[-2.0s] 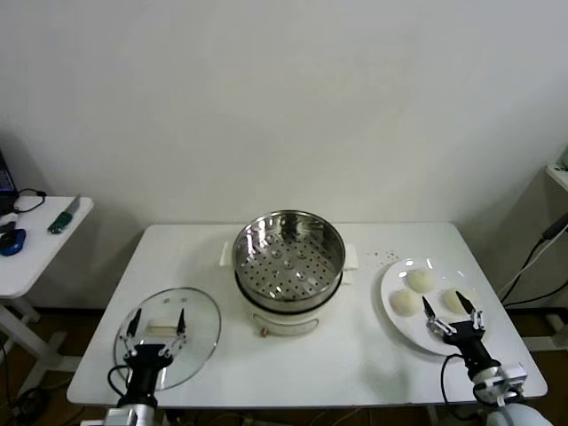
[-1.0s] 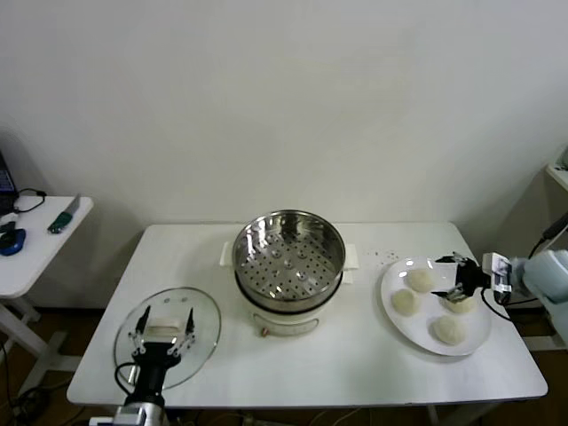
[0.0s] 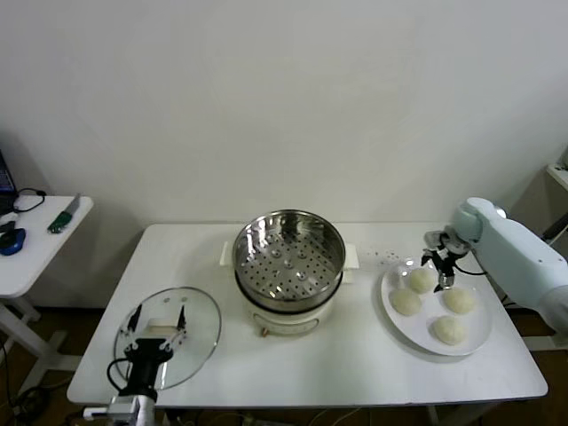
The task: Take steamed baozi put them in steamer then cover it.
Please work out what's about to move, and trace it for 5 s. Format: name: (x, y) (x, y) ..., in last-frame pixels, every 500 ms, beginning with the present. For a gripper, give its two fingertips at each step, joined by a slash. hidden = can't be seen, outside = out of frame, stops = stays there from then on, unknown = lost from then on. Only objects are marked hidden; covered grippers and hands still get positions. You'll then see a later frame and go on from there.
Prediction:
white baozi: (421, 280) (420, 280) (419, 278) (410, 254) (364, 206) (310, 208) (299, 225) (288, 242) stops
robot's left gripper: (139, 304)/(181, 305) (139, 307)/(180, 308) (137, 309)/(179, 310) (136, 313)/(178, 313) (135, 320)/(177, 320) (131, 323)/(173, 323) (127, 326)/(169, 326) (127, 327)/(169, 327) (126, 327)/(169, 327) (133, 325)/(175, 326) (132, 328)/(174, 329)
robot's right gripper: (423, 267)/(435, 293) (419, 268)/(431, 294) (418, 269)/(429, 291) (401, 230)/(417, 251) (333, 195)/(358, 208) (285, 217)/(313, 220) (275, 239)/(303, 237) (274, 243)/(304, 241) (283, 218)/(315, 222) (349, 211)/(369, 237) (395, 258)/(405, 286)

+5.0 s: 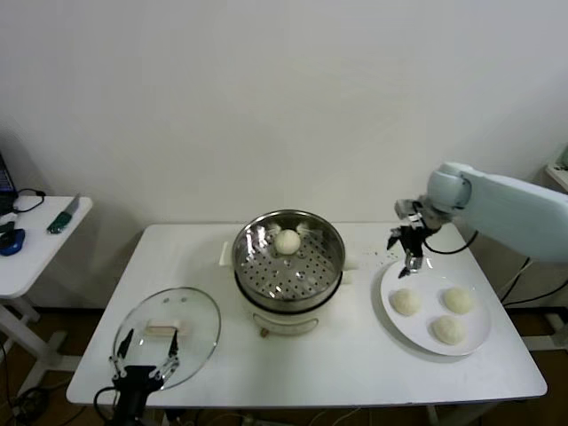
white baozi: (406, 302) (406, 302) (406, 302) (405, 302) (399, 270) (354, 214) (294, 218) (271, 250) (267, 268) stops
robot's right gripper: (395, 258)/(405, 286) (407, 282)/(415, 311) (407, 293)/(414, 319) (408, 294)/(413, 316) (399, 252)/(402, 274) (348, 203)/(351, 225) (290, 213)/(293, 236) (274, 246)/(278, 268) (272, 253)/(278, 281) (296, 232)/(305, 260) (371, 244)/(383, 273)

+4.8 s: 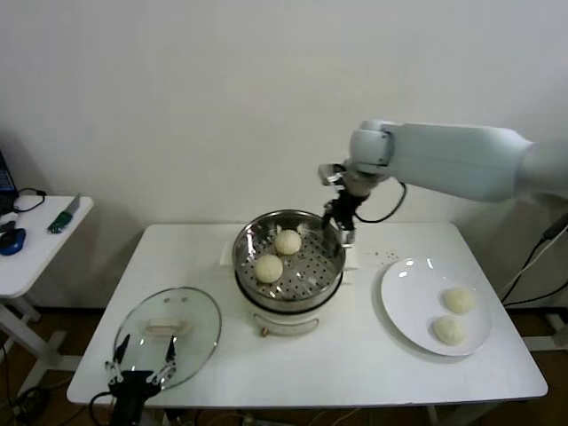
white baozi: (449, 329) (449, 329) (449, 329) (449, 329) (449, 329) (440, 320) (398, 276) (356, 232) (316, 250) (299, 276) (299, 285)
robot's left gripper: (128, 333)/(171, 334) (131, 336)/(174, 337) (135, 340)/(178, 342) (136, 343)/(178, 345) (135, 344)/(177, 345) (135, 344)/(178, 345) (137, 345)/(180, 347) (132, 350)/(176, 351) (126, 353)/(170, 353) (126, 357)/(169, 357) (124, 358)/(168, 358)
robot's right gripper: (338, 231)/(348, 260) (411, 272)/(425, 303) (448, 310)/(463, 342) (446, 314)/(461, 345) (446, 319)/(460, 347) (443, 314)/(456, 340) (408, 255)/(427, 277) (344, 221)/(372, 231) (294, 252)/(323, 250) (287, 284)/(316, 278) (286, 289)/(319, 283)

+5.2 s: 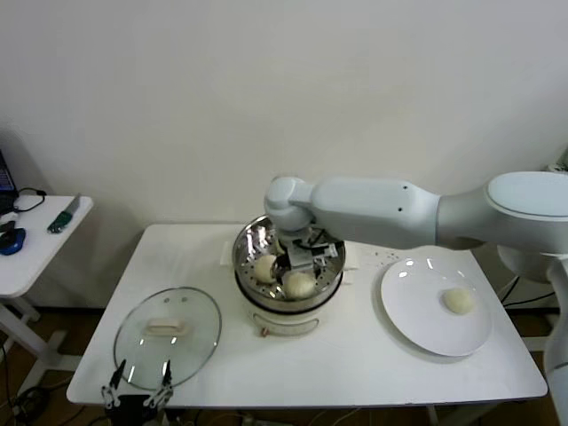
white baozi: (459, 300) (459, 300) (459, 300) (459, 300) (459, 300) (458, 300) (455, 296) (449, 285) (401, 233) (343, 221) (329, 238)
robot's left gripper: (124, 359)/(167, 358) (125, 354)/(169, 354) (126, 350)/(170, 351) (124, 350)/(169, 350) (126, 346)/(171, 346) (124, 345)/(168, 344) (121, 343)/(165, 341) (126, 342)/(170, 339) (144, 337)/(187, 340) (157, 332)/(199, 338) (154, 335)/(196, 341)
robot's right gripper: (285, 283)/(320, 277) (308, 238)/(342, 247) (390, 227)/(409, 256) (448, 265)/(459, 295) (471, 283)/(483, 313) (459, 286)/(470, 314) (455, 290)/(465, 315) (445, 275)/(452, 297) (398, 225)/(402, 246) (342, 213)/(346, 235) (316, 237)/(321, 258)

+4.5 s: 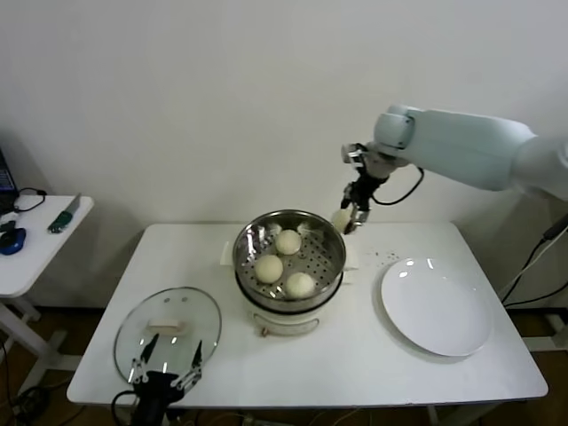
white baozi: (343, 221) (329, 238) (315, 256) stops
robot's left gripper: (157, 332)/(199, 338) (154, 335)/(196, 341) (155, 335)/(196, 341) (155, 334)/(196, 340) (149, 330)/(190, 335) (143, 320)/(186, 325) (137, 312)/(180, 319) (134, 300)/(170, 318) (145, 302)/(164, 325) (161, 310)/(169, 334) (164, 304)/(168, 326)
robot's right gripper: (342, 213)/(346, 235) (316, 237)/(321, 258) (315, 247)/(320, 268) (316, 244)/(322, 270) (322, 225)/(328, 252) (334, 203)/(333, 233) (361, 189)/(344, 216) (399, 208)/(373, 227) (430, 261)/(400, 272) (446, 289)/(415, 298) (447, 301)/(416, 309)

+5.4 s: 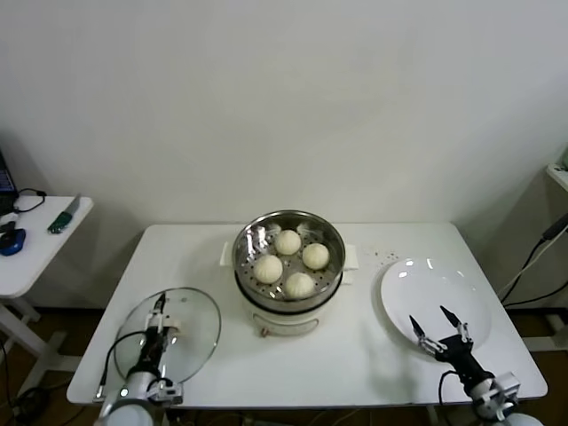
glass lid with white handle: (167, 338) (167, 338) (160, 335) (139, 313) (146, 282) (196, 260) (243, 252) (262, 253) (282, 254) (289, 254) (289, 255)
robot's left gripper: (165, 294)/(169, 316) (168, 297)/(171, 311) (166, 301)/(167, 303) (144, 282)/(145, 284) (135, 244)/(137, 246) (191, 216)/(192, 218) (251, 211)/(252, 214) (284, 212)/(284, 215) (293, 215)/(293, 218) (294, 218)/(294, 220) (290, 220)/(290, 222)
robot's right gripper: (441, 307)/(410, 316) (436, 311)/(405, 321) (437, 312)/(406, 322) (439, 306)/(408, 317) (432, 292)/(402, 304) (431, 286)/(401, 298) (443, 290)/(412, 301) (452, 295)/(420, 306) (456, 299)/(424, 310) stops

